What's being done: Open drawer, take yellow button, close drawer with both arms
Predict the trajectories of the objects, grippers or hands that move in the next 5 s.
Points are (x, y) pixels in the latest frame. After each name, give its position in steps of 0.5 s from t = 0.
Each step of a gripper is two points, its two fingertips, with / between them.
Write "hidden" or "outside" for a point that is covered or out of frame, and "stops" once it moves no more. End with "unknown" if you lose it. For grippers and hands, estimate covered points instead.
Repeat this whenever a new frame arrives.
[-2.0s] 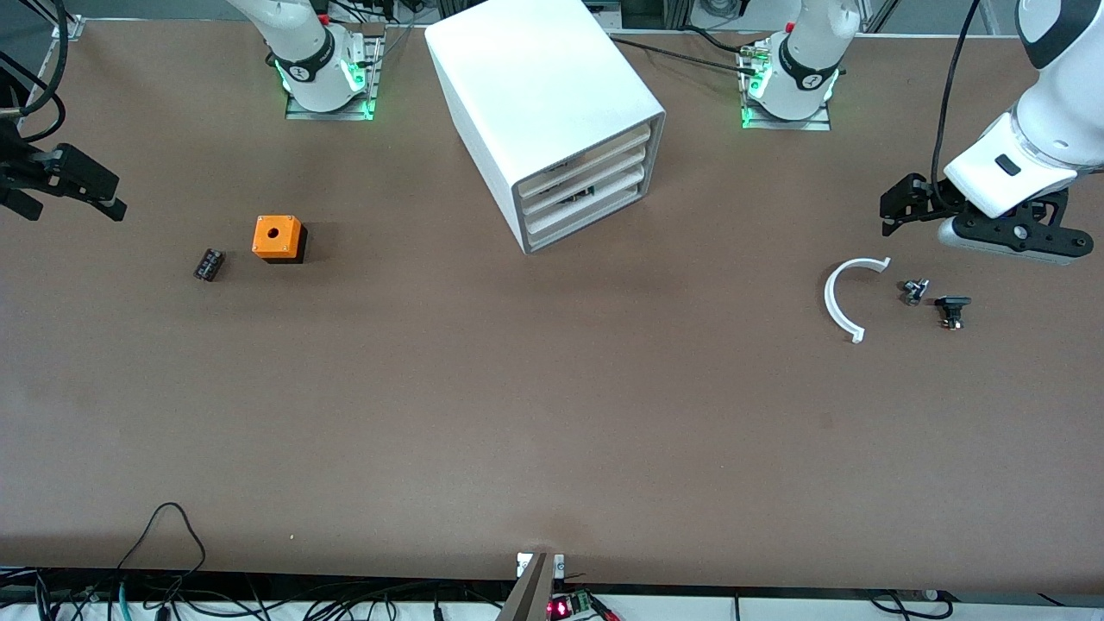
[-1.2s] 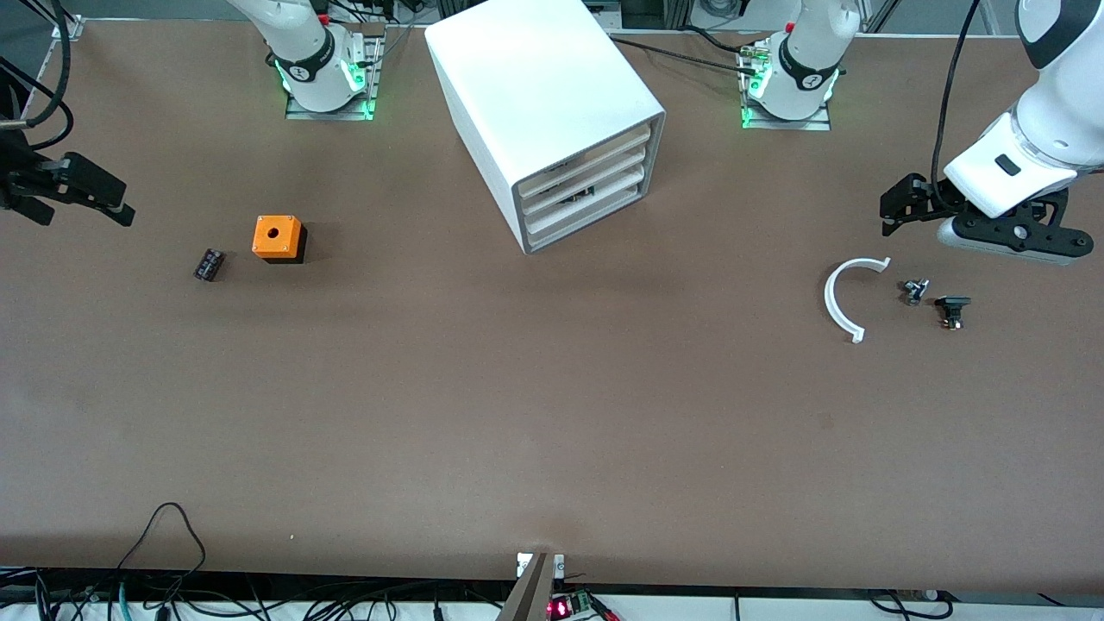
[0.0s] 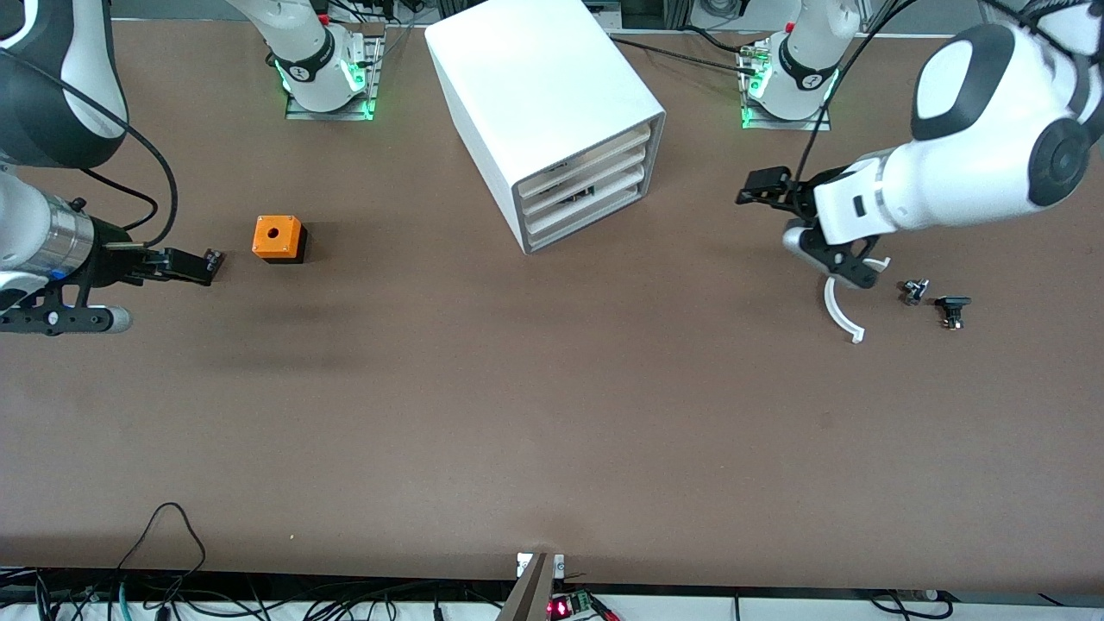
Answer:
white drawer: (557, 107) (557, 107) (557, 107) (557, 107) (557, 107) (557, 107) (557, 107) (577, 141) (609, 192) stops
yellow button with black body: hidden hidden hidden hidden hidden hidden hidden (600, 202) (623, 235) stops
robot's left gripper: (736, 199)/(779, 227) (681, 203)/(701, 234) (643, 180)/(654, 208) (636, 153)/(640, 180) (615, 140)/(617, 158) (612, 139)/(614, 154) (606, 141)/(606, 144) (628, 167)/(629, 170) (668, 221)/(668, 224) (673, 219)/(676, 241) (689, 219)/(697, 250)
robot's right gripper: (145, 279)/(207, 280) (190, 274)/(247, 284) (240, 263)/(294, 286) (272, 259)/(321, 289) (297, 259)/(342, 294) (313, 259)/(357, 297) (351, 252)/(390, 297) (423, 259)/(454, 308) (495, 248)/(520, 297) (570, 234)/(592, 281) (593, 223)/(615, 268)

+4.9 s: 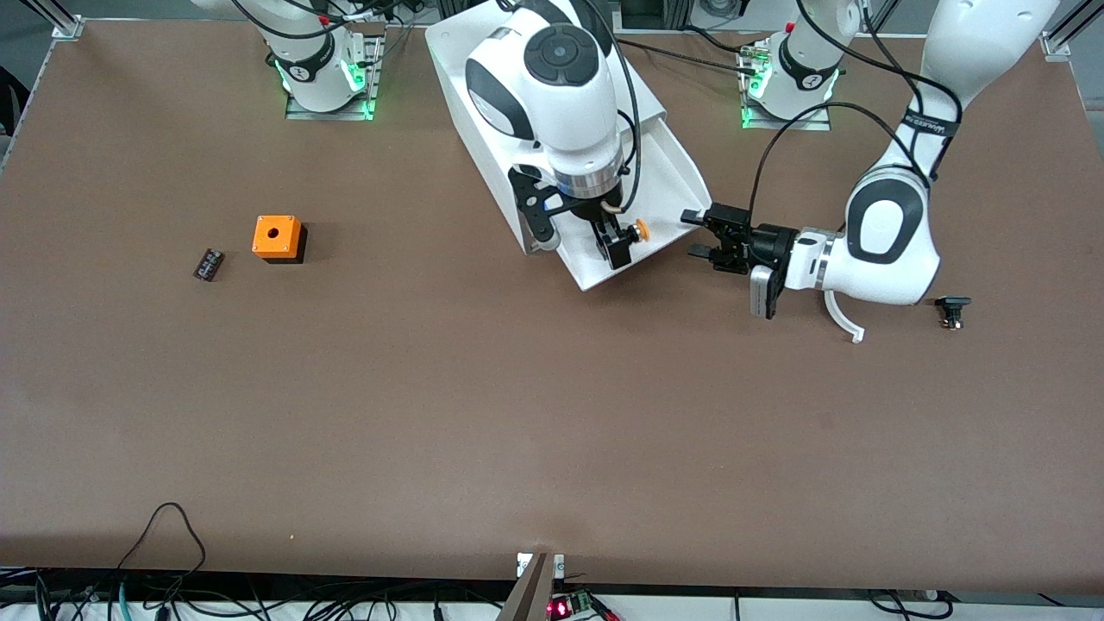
white drawer: (611, 195) (611, 195) (611, 195) (611, 195) (611, 195) (611, 195) (611, 195) (600, 178) (578, 143) (563, 117) (559, 109)
yellow button with black body: (623, 238) (623, 238) (623, 238) (621, 234) (561, 248) (447, 284) (345, 311) (269, 332) (256, 341) (276, 339) (288, 339)
robot's left gripper: (681, 218)/(687, 248) (747, 228)/(768, 258) (793, 232)/(832, 253) (841, 247)/(895, 262) (843, 286)/(907, 297) (748, 324)/(804, 311) (672, 321)/(719, 301) (616, 273)/(662, 255) (588, 229)/(635, 214) (575, 207)/(623, 193) (569, 196)/(616, 182)
robot's right gripper: (593, 220)/(615, 265) (593, 228)/(615, 271) (600, 243)/(610, 261) (599, 241)/(610, 259) (540, 257)/(557, 274) (421, 306)/(443, 318) (323, 338)/(347, 342) (243, 359)/(266, 357) (243, 365)/(264, 361) (268, 358)/(287, 354) (278, 357)/(297, 354)

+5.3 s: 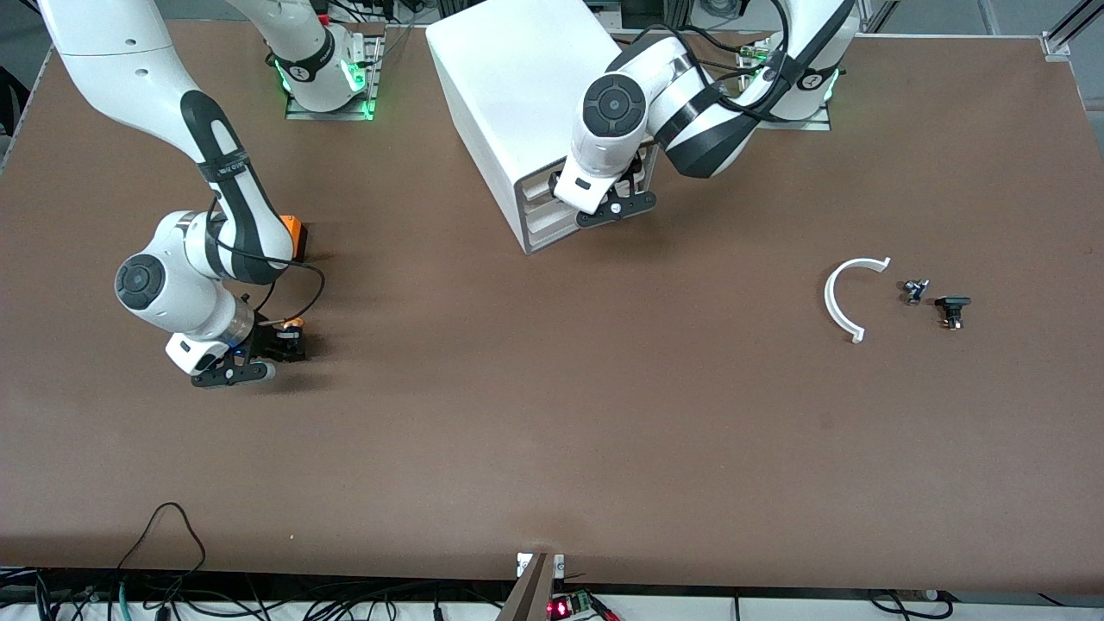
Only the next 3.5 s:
robot's left gripper: (568, 192)/(615, 178) (568, 190)/(615, 176) (584, 197)/(633, 187) (657, 232)/(712, 226) (731, 252)/(794, 253) (846, 258)/(916, 270) (887, 235)/(960, 244) (883, 228)/(955, 237)
robot's right gripper: (279, 357)/(299, 354) (249, 350)/(295, 348) (180, 315)/(232, 314) (141, 269)/(197, 266) (99, 219)/(161, 217) (53, 198)/(126, 199) (55, 202)/(130, 200) (58, 214)/(131, 213)

